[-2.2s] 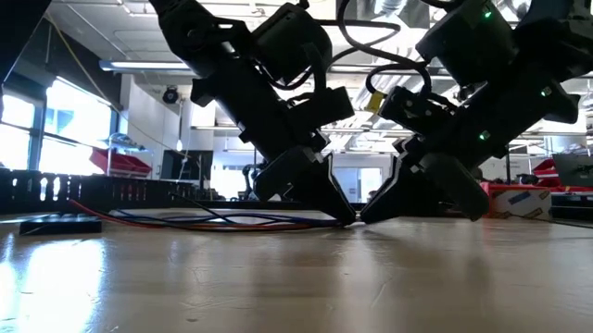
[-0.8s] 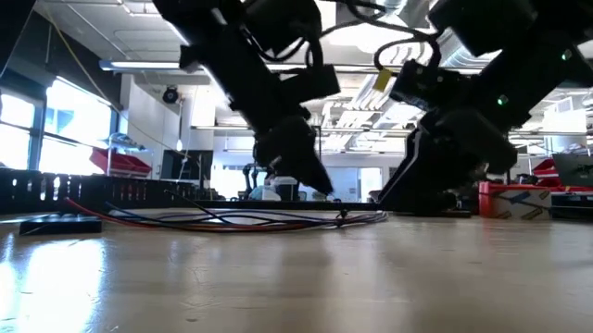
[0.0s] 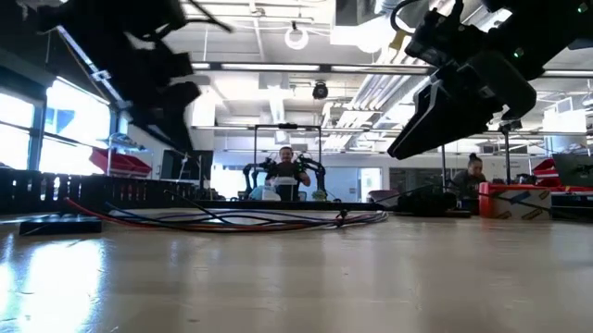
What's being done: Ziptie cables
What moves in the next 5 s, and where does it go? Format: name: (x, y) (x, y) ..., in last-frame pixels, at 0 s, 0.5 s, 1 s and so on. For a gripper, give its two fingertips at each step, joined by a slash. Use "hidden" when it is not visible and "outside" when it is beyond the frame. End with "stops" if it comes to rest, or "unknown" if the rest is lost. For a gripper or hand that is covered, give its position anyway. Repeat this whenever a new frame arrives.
multicolored wire bundle: (232, 221) (232, 221) (234, 221) (236, 221) (237, 221) (237, 221) (237, 221) (248, 221) (261, 221) (284, 207) (299, 172)
black zip tie: (473, 194) (473, 194) (474, 194) (475, 193) (476, 192) (476, 192) (476, 193) (483, 192) (491, 190) (488, 172) (450, 129)
black slotted cable duct: (93, 192) (93, 192) (150, 196) (206, 199) (252, 202) stops
robot's left gripper: (183, 149)/(191, 150) (130, 194)/(144, 194) (205, 141)/(206, 141) (299, 182)/(299, 182) (314, 159)/(319, 159) (315, 149)/(319, 142) (304, 160)/(309, 159) (295, 167)/(300, 166) (303, 228)/(304, 232) (349, 219)/(358, 220) (324, 228)/(328, 231)
robot's right gripper: (393, 157)/(389, 154) (392, 155)/(387, 152) (394, 157)/(389, 154) (426, 98)/(415, 103) (433, 127)/(424, 126) (419, 196)/(406, 190) (394, 206)/(382, 199) (412, 221)/(400, 219) (468, 235)/(461, 233) (455, 155)/(455, 155) (460, 77)/(460, 77)

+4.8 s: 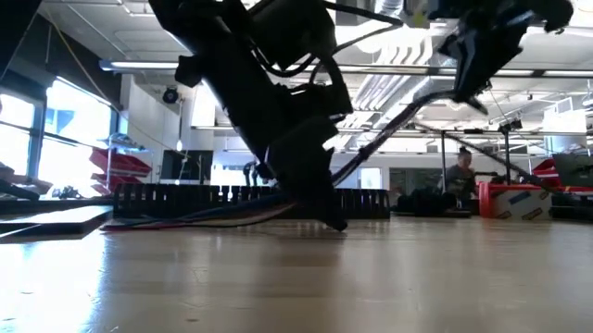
multicolored wire bundle: (306, 187) (289, 151) (275, 170) (261, 190) (252, 204) (251, 208) stops
black zip tie: (477, 148) (410, 101) (363, 132) (316, 163) (285, 174) (279, 152) (276, 151) (276, 149) (277, 147) (278, 139) (276, 152)
long black duct cover: (56, 222) (56, 222) (53, 222) (51, 222) (50, 222) (50, 222) (50, 222) (76, 223) (124, 223) (144, 221) (144, 221)
robot's left gripper: (333, 224)/(341, 228) (258, 192)/(258, 192) (153, 149)/(153, 149) (128, 203)/(128, 203) (134, 174)/(126, 181) (180, 160)/(177, 166) (147, 138)/(151, 144) (19, 198)/(30, 203) (253, 191)/(267, 174) (265, 96)/(275, 80) (202, 91)/(211, 75)
robot's right gripper: (457, 101)/(457, 101) (450, 76)/(450, 76) (375, 133)/(375, 133) (369, 176)/(369, 176) (361, 175)/(361, 175) (376, 186)/(375, 185) (362, 160)/(352, 160) (341, 111)/(330, 115) (383, 34)/(368, 47) (344, 131)/(333, 137) (213, 219)/(228, 210)

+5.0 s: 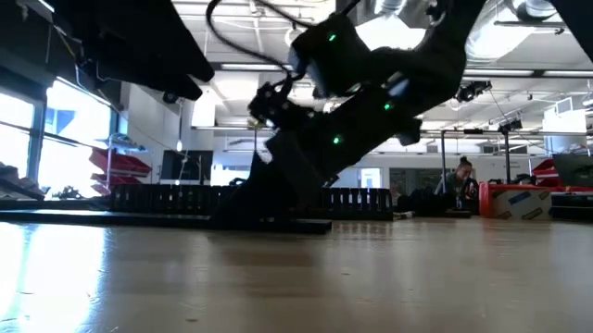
multicolored wire bundle: (252, 211) (252, 211) (252, 211) (252, 211) (252, 211) (252, 211) (252, 211) (252, 211) (252, 211) (251, 211) (273, 215)
black zip tie: (276, 152) (276, 152) (276, 152) (276, 152) (276, 152) (276, 152) (276, 152) (276, 152) (276, 152) (281, 152) (332, 142)
black slotted cable duct: (251, 203) (251, 203) (251, 203) (251, 203) (251, 203) (251, 203) (251, 203) (251, 203) (251, 203) (251, 203) (275, 205)
long black duct cover: (144, 221) (247, 223) (338, 225) (375, 227) (374, 226) (367, 226) (352, 225) (353, 224) (389, 222) (416, 187) (434, 146)
robot's left gripper: (202, 91)/(211, 75) (200, 85)/(209, 69) (203, 81)/(213, 65) (208, 79)/(217, 62) (202, 80)/(211, 63) (202, 78)/(211, 63) (206, 89)/(216, 79) (192, 121)/(202, 121) (202, 167)/(204, 170) (196, 199)/(198, 202) (208, 189)/(208, 189)
robot's right gripper: (213, 219)/(228, 210) (309, 251)/(309, 243) (486, 220)/(452, 220) (376, 116)/(355, 126) (258, 227)/(257, 217) (248, 209)/(254, 203) (269, 261)/(271, 248) (274, 262)/(274, 253) (335, 234)/(318, 228) (358, 208)/(334, 205) (409, 82)/(374, 94)

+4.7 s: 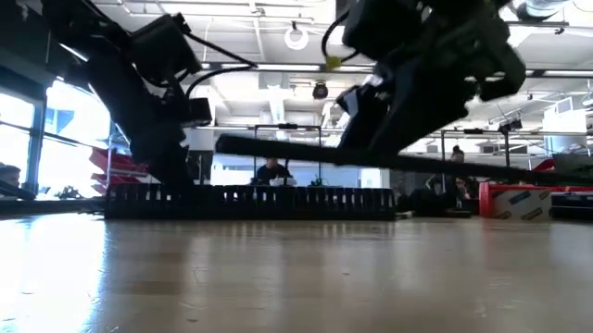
multicolored wire bundle: (250, 212) (288, 217) (326, 222) (357, 226) (355, 226) (354, 226) (354, 227) (354, 227) (350, 228) (344, 230) (343, 230)
black zip tie: (284, 152) (364, 135) (444, 119) (509, 108) (515, 120) (521, 133) (524, 138) (524, 138) (527, 137) (530, 133) (523, 123)
black slotted cable duct: (250, 203) (292, 206) (333, 208) (366, 210) (365, 210) (364, 211) (363, 211) (363, 211) (360, 211) (353, 212) (352, 212)
long black duct cover: (422, 165) (443, 134) (465, 103) (479, 97) (465, 186) (450, 276) (417, 314) (384, 284) (373, 216) (374, 176) (380, 118)
robot's left gripper: (199, 201)/(200, 202) (215, 186)/(215, 186) (314, 200)/(315, 199) (246, 77)/(251, 62) (221, 10)/outside (231, 24)/(234, 7) (336, 64)/(351, 35) (420, 90)/(450, 57) (399, 180)/(425, 162) (397, 195)/(406, 187) (377, 100)/(377, 100)
robot's right gripper: (364, 164)/(338, 166) outside outside (407, 7)/(381, 30) (419, 54)/(405, 63) outside outside (587, 253)/(586, 253) (565, 185)/(565, 185) (566, 161)/(566, 161) outside

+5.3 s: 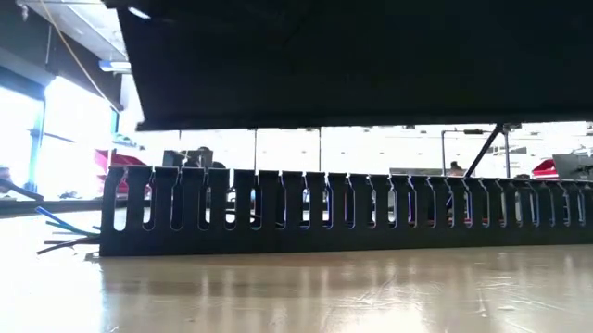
multicolored wire bundle: (343, 230) (343, 230) (343, 230) (343, 230) (343, 230) (343, 230) (318, 229) (292, 228) (291, 227) (309, 222) (313, 221)
black zip tie: (515, 113) (526, 130) (532, 134) (533, 134) (533, 134) (533, 134) (514, 142) (495, 150) (482, 141) (459, 129) (445, 153)
black slotted cable duct: (352, 212) (352, 212) (352, 212) (352, 212) (352, 212) (352, 212) (331, 210) (310, 208) (308, 208) (319, 207) (322, 207)
long black duct cover: (380, 57) (388, 141) (382, 246) (375, 270) (368, 273) (361, 276) (376, 262) (391, 249) (401, 262) (461, 279) (473, 282)
robot's left gripper: (383, 62)/(383, 62) (406, 160)/(406, 161) (411, 204)/(425, 281) (426, 78)/(497, 66) (430, 102)/(504, 88) (429, 129)/(499, 116) (380, 49)/(435, 15) (323, 110)/(366, 97) (256, 178)/(285, 186) (243, 208)/(267, 222) (262, 128)/(286, 126)
robot's right gripper: outside outside outside outside outside outside/(527, 270) outside/(500, 216) (492, 249)/(432, 226) (477, 245)/(415, 226) (568, 184)/(456, 189) (583, 177)/(443, 175)

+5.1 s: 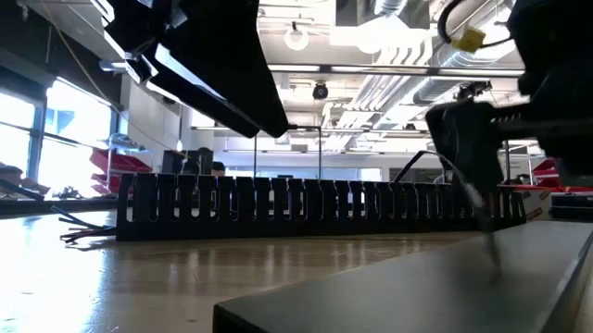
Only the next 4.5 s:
black zip tie: (443, 159) (426, 170) (397, 141) (395, 77) (422, 125) (456, 155) (468, 155) (474, 155) (476, 155) (480, 156)
long black duct cover: (473, 282) (461, 282) (426, 224) (428, 74) hidden (320, 7) (308, 61) (299, 122) (304, 143) (309, 152)
robot's left gripper: (259, 131)/(284, 129) (264, 127)/(290, 121) (273, 30)/(294, 12) outside outside (137, 27)/(137, 27) outside (126, 27)/(126, 27) (162, 82)/(162, 82) (185, 113)/(185, 113)
robot's right gripper: outside/(450, 200) outside/(444, 293) outside/(442, 311) (433, 71)/(386, 90) outside outside (302, 48)/(290, 71) (262, 119)/(253, 133) (272, 137)/(263, 148) (275, 153)/(266, 161)

